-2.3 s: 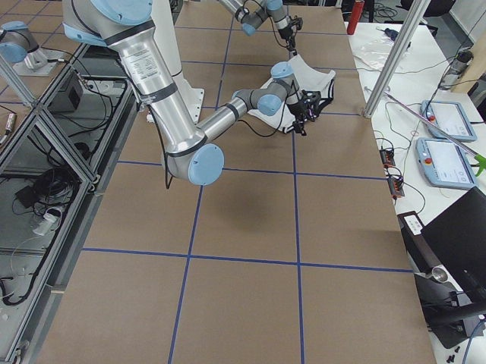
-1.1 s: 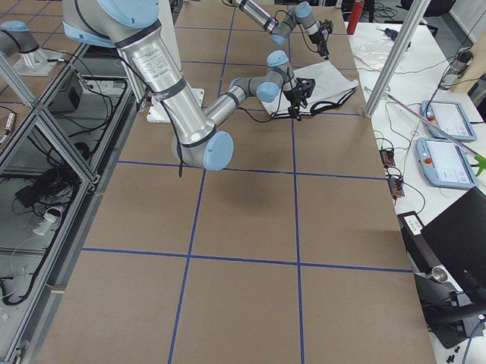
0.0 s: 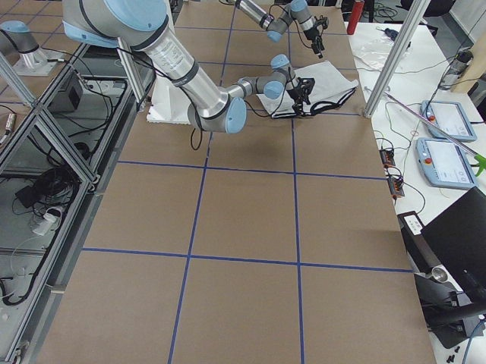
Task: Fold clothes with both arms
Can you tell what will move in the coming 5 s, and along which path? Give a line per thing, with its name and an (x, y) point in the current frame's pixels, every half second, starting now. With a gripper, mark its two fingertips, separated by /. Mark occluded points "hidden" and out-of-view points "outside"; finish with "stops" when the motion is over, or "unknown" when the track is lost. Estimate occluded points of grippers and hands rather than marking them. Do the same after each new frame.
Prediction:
light grey shirt with black trim: (311, 90) (311, 90) (311, 90) (300, 97) (289, 105) stops
robot's right gripper: (309, 105)/(304, 116) (307, 108)/(304, 116) (304, 112)/(303, 113) (293, 113)/(293, 113) (270, 118)/(270, 119) (268, 118)/(266, 124) (281, 99)/(278, 110) (296, 102)/(294, 111) (295, 111)/(294, 118) (293, 112)/(293, 119) (292, 114)/(291, 121)

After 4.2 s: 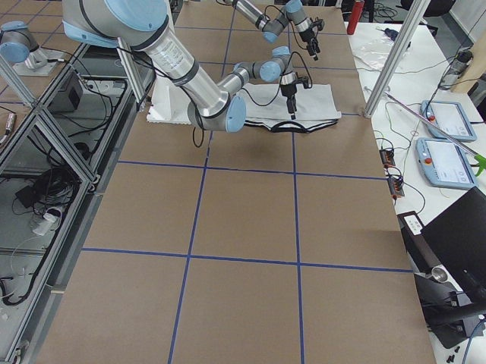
robot's right gripper: (295, 112)/(294, 119) (293, 113)/(292, 120) (291, 116)/(292, 122) (294, 119)/(296, 124) (292, 125)/(295, 128) (290, 126)/(293, 131) (286, 109)/(289, 116) (276, 110)/(278, 116) (265, 110)/(267, 116) (256, 113)/(258, 120) (253, 118)/(256, 124)

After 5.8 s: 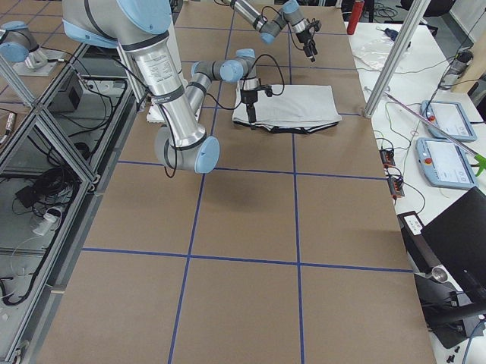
robot's left gripper: (316, 56)/(313, 62) (304, 55)/(303, 58) (275, 54)/(273, 55) (254, 67)/(255, 69) (246, 80)/(247, 82) (243, 84)/(244, 86) stops
robot's right gripper: (251, 124)/(253, 130) (256, 103)/(256, 115) (248, 94)/(242, 108) (247, 91)/(241, 106) (248, 91)/(242, 106) (248, 91)/(242, 106) (247, 92)/(240, 107) (246, 99)/(238, 112) (245, 110)/(235, 122) stops

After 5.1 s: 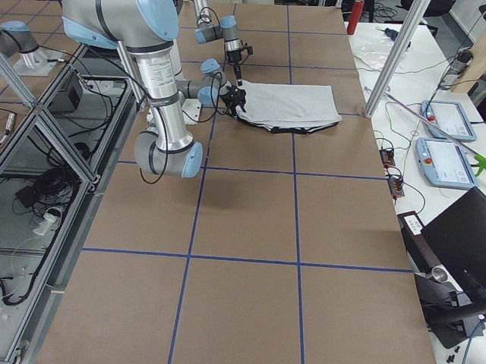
light grey shirt with black trim: (287, 107) (274, 105) (261, 104) (251, 103) (255, 105) (260, 107) (263, 108) stops
robot's left gripper: (240, 86)/(241, 87) (240, 85)/(240, 85) (233, 69)/(233, 69) (224, 51)/(224, 51) (243, 67)/(243, 67) (263, 75)/(263, 75) (275, 81)/(275, 82) (280, 77)/(280, 81) (281, 70)/(280, 76) stops
robot's right gripper: (245, 113)/(239, 119) (245, 113)/(244, 114) (237, 95)/(235, 96) (222, 82)/(221, 83) (250, 92)/(248, 93) (268, 105)/(267, 106) (278, 113)/(277, 115) (284, 106)/(279, 114) (271, 98)/(265, 110) (280, 110)/(274, 121) (304, 128)/(299, 136)

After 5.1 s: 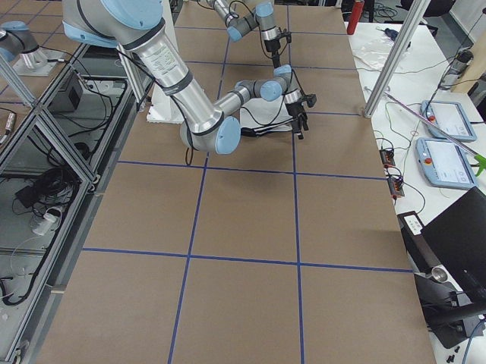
robot's left gripper: (279, 69)/(279, 75) (271, 73)/(271, 78) (253, 84)/(253, 88) (247, 91)/(247, 93) (246, 89)/(246, 89) (244, 82)/(244, 84) (244, 79)/(244, 82) (247, 86)/(247, 89) (247, 88)/(248, 92) (248, 86)/(248, 90) (257, 64)/(255, 68)
robot's right gripper: (306, 131)/(301, 139) (307, 120)/(304, 129) (304, 114)/(301, 125) (304, 115)/(300, 125) (303, 115)/(300, 125) (302, 115)/(298, 126) (302, 115)/(298, 126) (301, 116)/(298, 126) (301, 116)/(297, 127) (300, 116)/(297, 127) (300, 121)/(300, 134)

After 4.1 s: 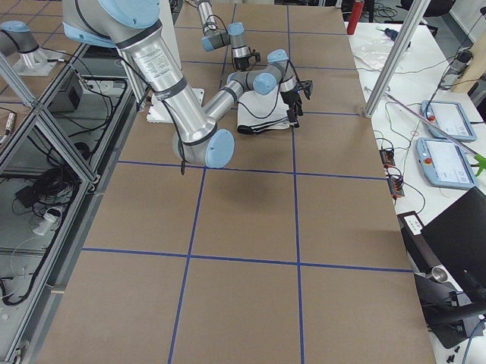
robot's left gripper: (247, 88)/(248, 92) (248, 84)/(248, 88) (259, 58)/(257, 63) (274, 15)/(267, 23) outside outside stops
robot's right gripper: (301, 117)/(297, 127) (300, 115)/(297, 126) (301, 125)/(302, 139) (303, 170)/(312, 187) (283, 218)/(293, 242) (254, 239)/(257, 266) (249, 237)/(252, 265) (244, 239)/(247, 267) (243, 239)/(246, 267) (244, 238)/(247, 266) (248, 232)/(252, 260)

